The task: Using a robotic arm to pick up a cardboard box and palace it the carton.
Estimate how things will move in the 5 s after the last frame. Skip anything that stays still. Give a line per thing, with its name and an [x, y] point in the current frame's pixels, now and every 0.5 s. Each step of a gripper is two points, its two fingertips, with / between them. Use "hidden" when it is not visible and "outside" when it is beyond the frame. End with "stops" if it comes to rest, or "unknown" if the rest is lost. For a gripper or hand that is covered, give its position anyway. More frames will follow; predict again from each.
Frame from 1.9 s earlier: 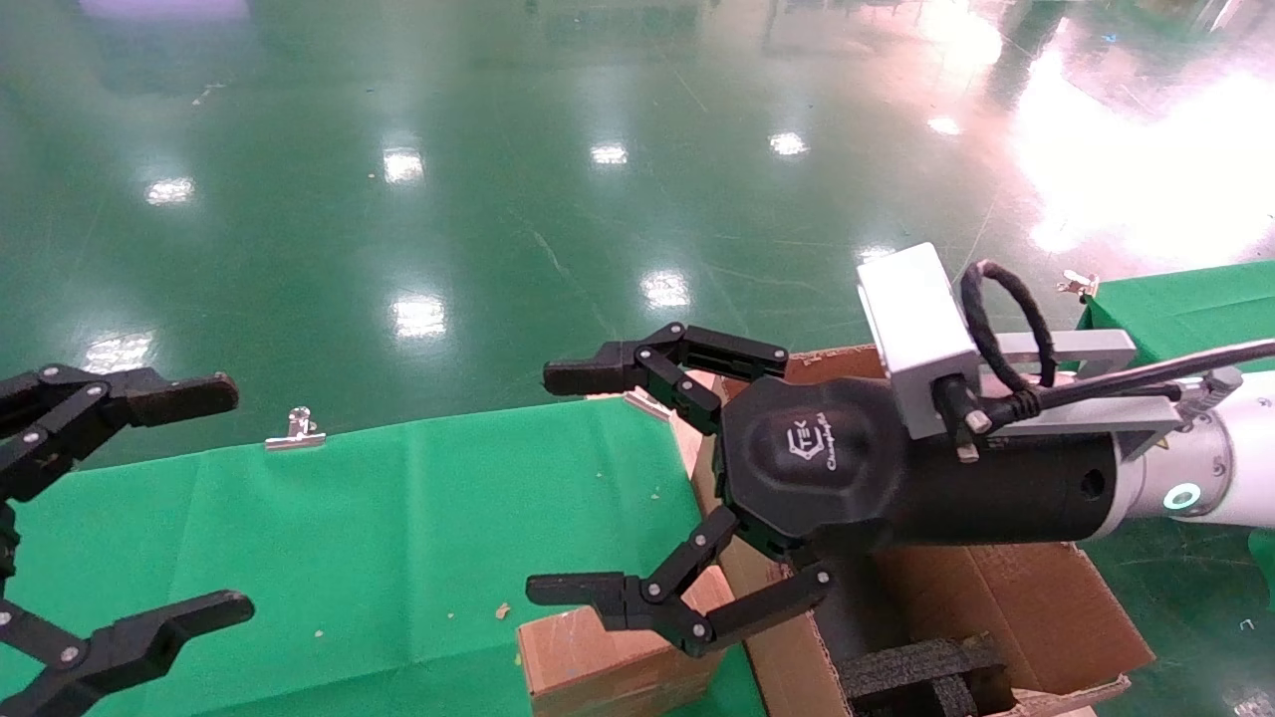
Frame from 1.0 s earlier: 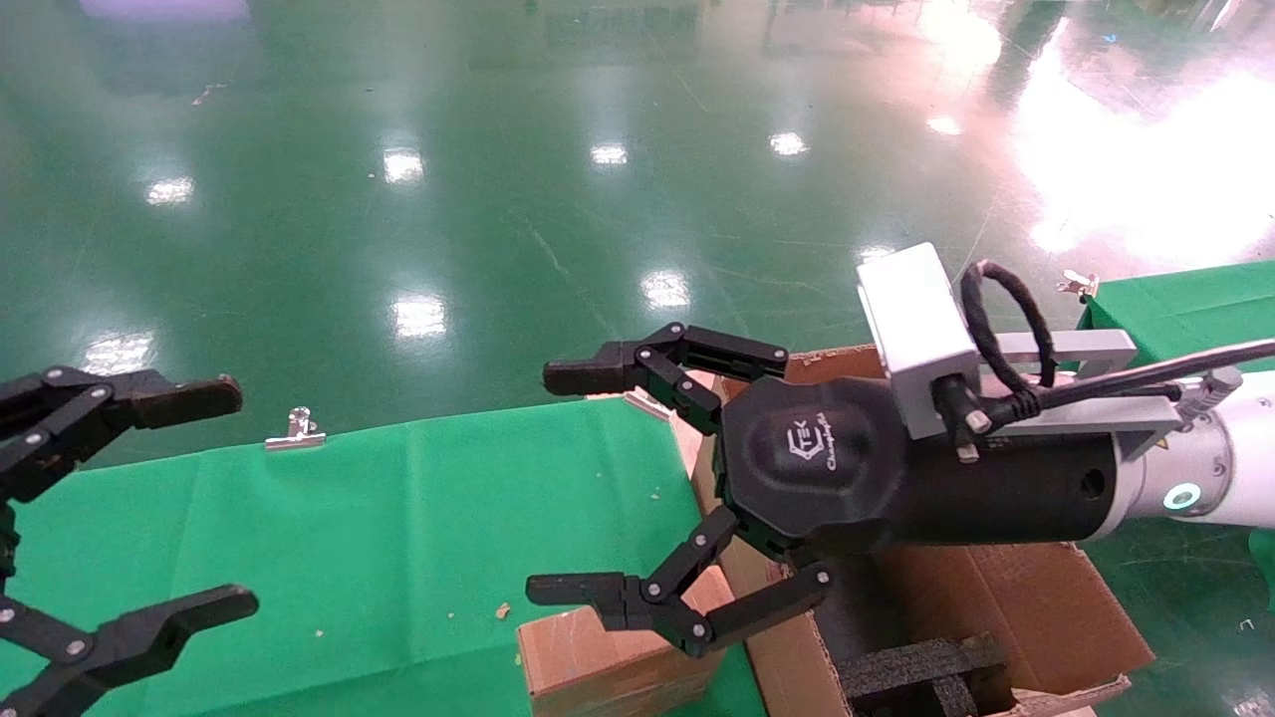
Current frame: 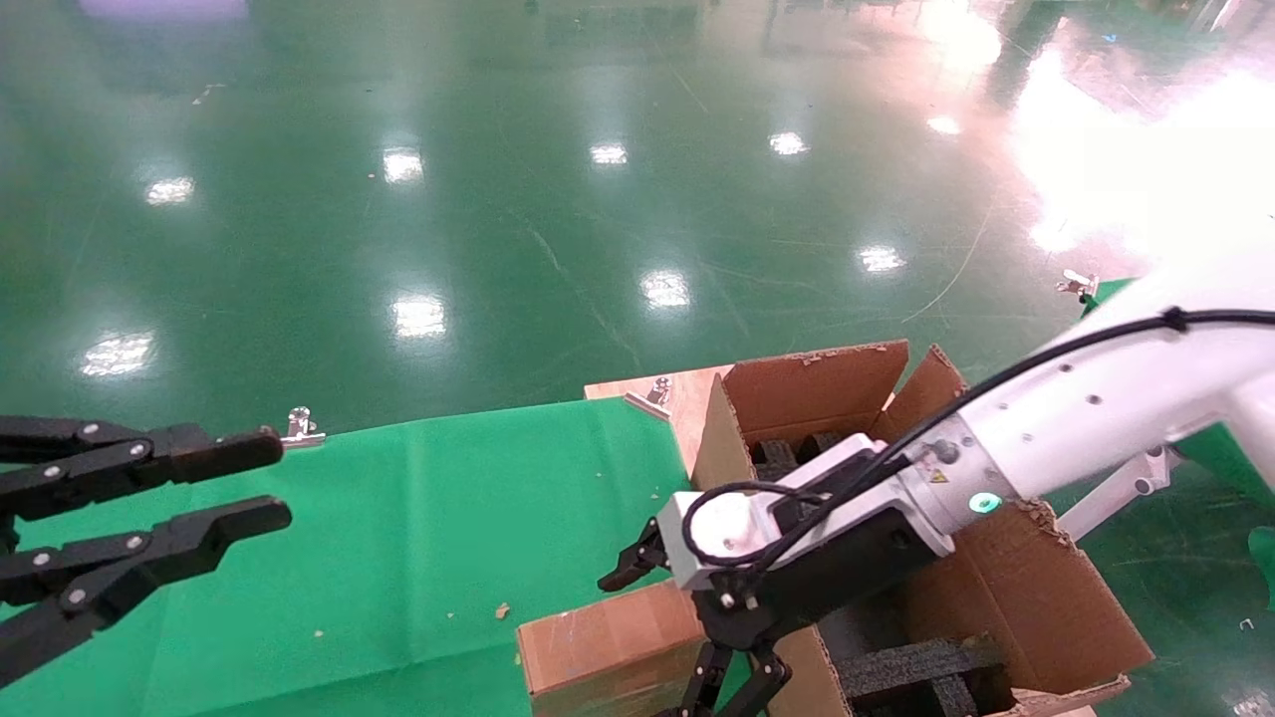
small cardboard box: [626, 647] [626, 647] [626, 647] [626, 647] [627, 652] [632, 632] [685, 527] [768, 377] [936, 388] [1006, 486] [978, 478]
robot's left gripper: [119, 562]/[114, 486] [124, 532]/[123, 511] [124, 527]/[123, 515] [121, 552]/[117, 493] [103, 597]/[96, 463] [76, 636]/[70, 443] [67, 648]/[62, 438] stops
robot's right gripper: [635, 715]/[610, 598] [655, 688]/[617, 589] [667, 682]/[621, 592] [662, 681]/[620, 597] [650, 672]/[622, 615] [641, 631]/[628, 602] [657, 453]/[649, 431] [801, 345]/[796, 323] [970, 391]/[967, 371] [1026, 454]/[1026, 437] [996, 446]/[1003, 435]

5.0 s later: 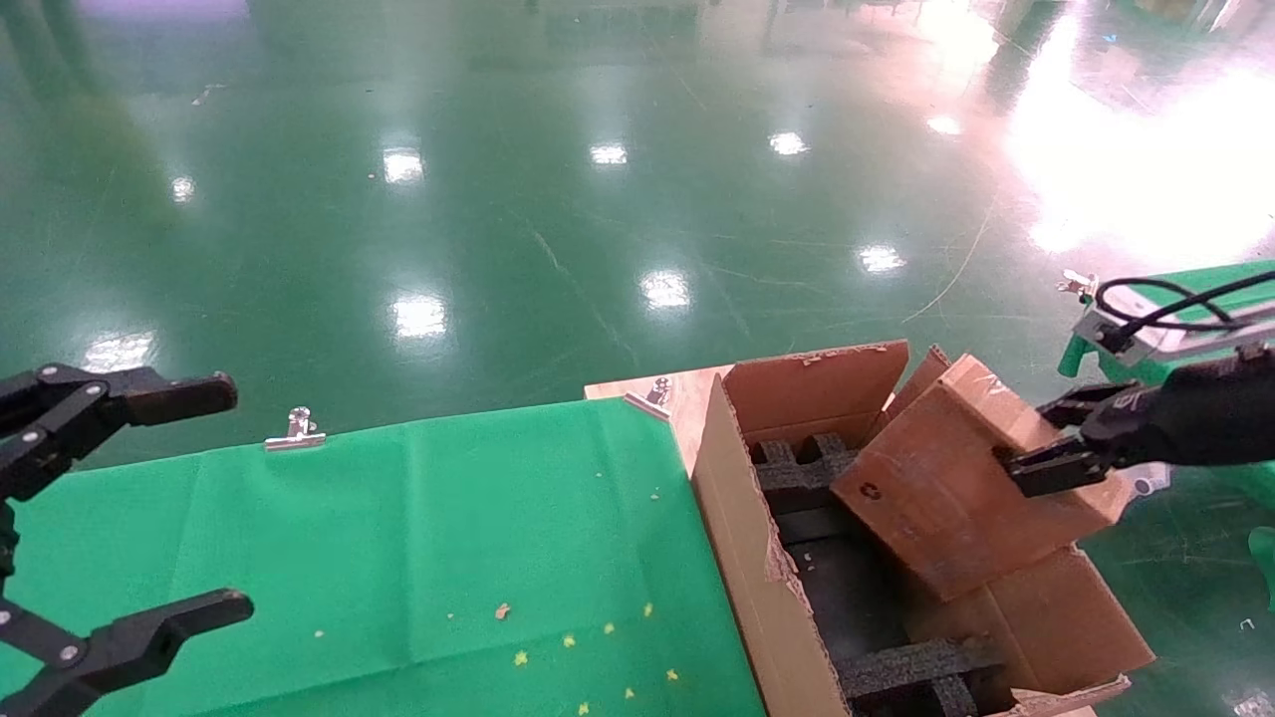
small cardboard box: [978, 478] [967, 481] [978, 493] [987, 503] [984, 510] [964, 522] [949, 530] [942, 545] [938, 554] [935, 558] [918, 578]
robot's right gripper: [996, 446]/[1003, 435] [981, 452]/[989, 443] [989, 456]/[998, 450] [1008, 470]/[1019, 466] [995, 474]/[1007, 470] [969, 484]/[981, 480] [945, 500]/[956, 496] [934, 527]/[944, 523] [930, 542]/[940, 539] [928, 544]/[940, 540] [926, 538]/[954, 528]

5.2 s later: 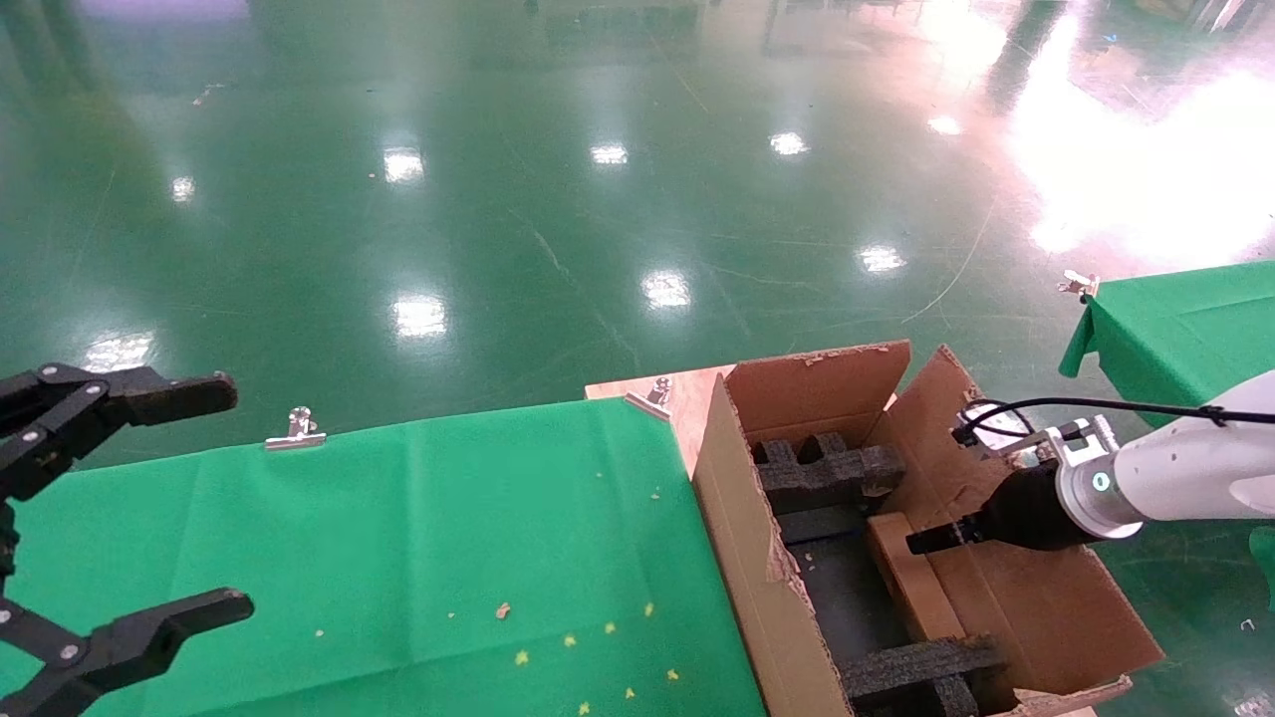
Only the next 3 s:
robot's right gripper: [922, 525]/[960, 512] [879, 416]/[932, 394] [769, 335]/[824, 309] [729, 328]/[783, 303] [646, 361]/[694, 317] [567, 414]/[607, 337] [531, 490]/[556, 365]

